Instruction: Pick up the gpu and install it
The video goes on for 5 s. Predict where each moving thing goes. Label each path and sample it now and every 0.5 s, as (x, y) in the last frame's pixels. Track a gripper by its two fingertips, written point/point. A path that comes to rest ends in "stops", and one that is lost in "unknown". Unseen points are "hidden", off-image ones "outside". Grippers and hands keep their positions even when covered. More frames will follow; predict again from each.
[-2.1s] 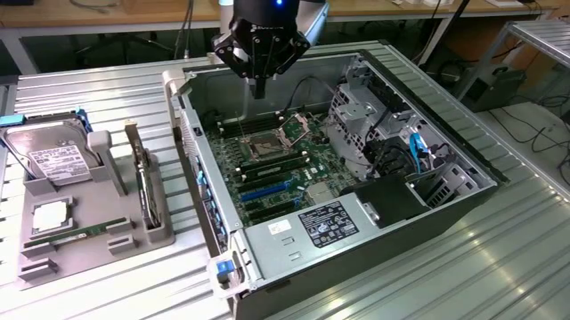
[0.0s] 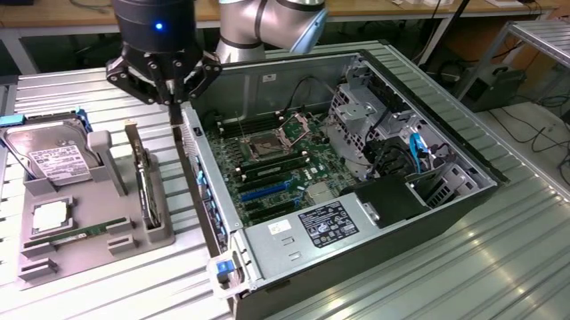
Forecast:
gripper: (177, 120)/(176, 121) (159, 127)/(159, 127) (143, 133)/(143, 133) (143, 133)/(142, 134) (143, 133)/(142, 134) (143, 133)/(142, 134) (141, 134)/(141, 134) (132, 139)/(131, 139) (133, 146)/(126, 147) (139, 150)/(123, 153) (141, 155)/(125, 158)

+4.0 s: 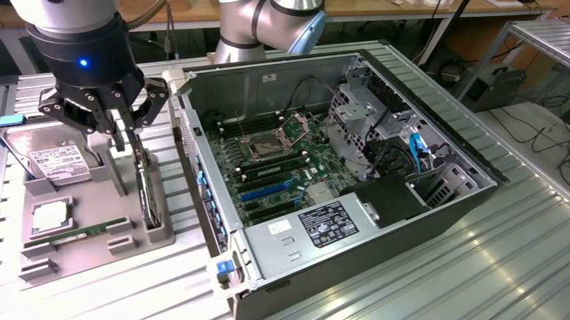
gripper: (133, 146)/(126, 147) (139, 150)/(123, 153) (141, 155)/(125, 158) (143, 160)/(127, 163) (144, 165)/(129, 168) (146, 169)/(131, 172) (147, 173)/(132, 176) (148, 177)/(134, 179) (150, 181)/(134, 184) (154, 185)/(134, 189) (154, 186)/(135, 190)

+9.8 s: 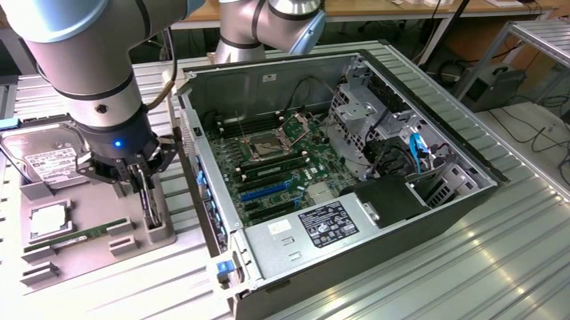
graphics card: (143, 181) (143, 181) (143, 181) (143, 178) (140, 172) (137, 163) (133, 149) (137, 140) (142, 131) (147, 123) (159, 113)
gripper: (149, 187)/(139, 190) (149, 187)/(139, 190) (149, 186)/(138, 189) (147, 183)/(136, 186) (145, 177)/(134, 181) (142, 167)/(130, 170) (140, 152)/(127, 155) (141, 141)/(128, 144) (144, 131)/(130, 134) (151, 119)/(137, 122) (165, 106)/(151, 109)

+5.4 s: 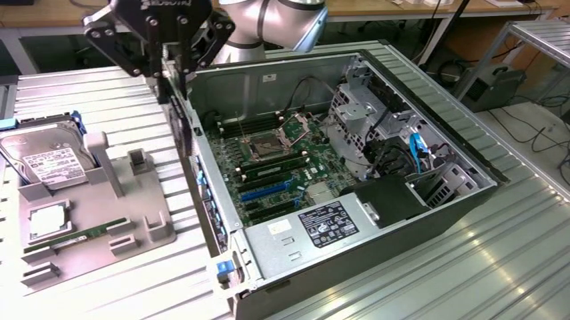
graphics card: (175, 106) (200, 103) (220, 101) (238, 100) (253, 99) (269, 100) (285, 102) (289, 105) (293, 107) (297, 109) (301, 112)
gripper: (182, 95)/(167, 98) (204, 91)/(190, 94) (222, 88)/(209, 90) (240, 87)/(227, 89) (258, 88)/(246, 90) (275, 92)/(265, 94) (293, 95)/(283, 97) (311, 102)/(302, 104) (311, 108)/(301, 109) stops

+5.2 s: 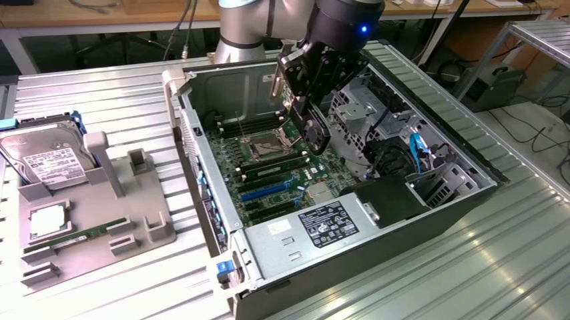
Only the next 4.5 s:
gripper: (311, 109)/(302, 110) (311, 109)/(302, 110) (310, 109)/(302, 111) (310, 109)/(302, 112) (309, 110)/(302, 114) (310, 111)/(303, 116) (310, 112)/(304, 117) (310, 113)/(306, 119) stops

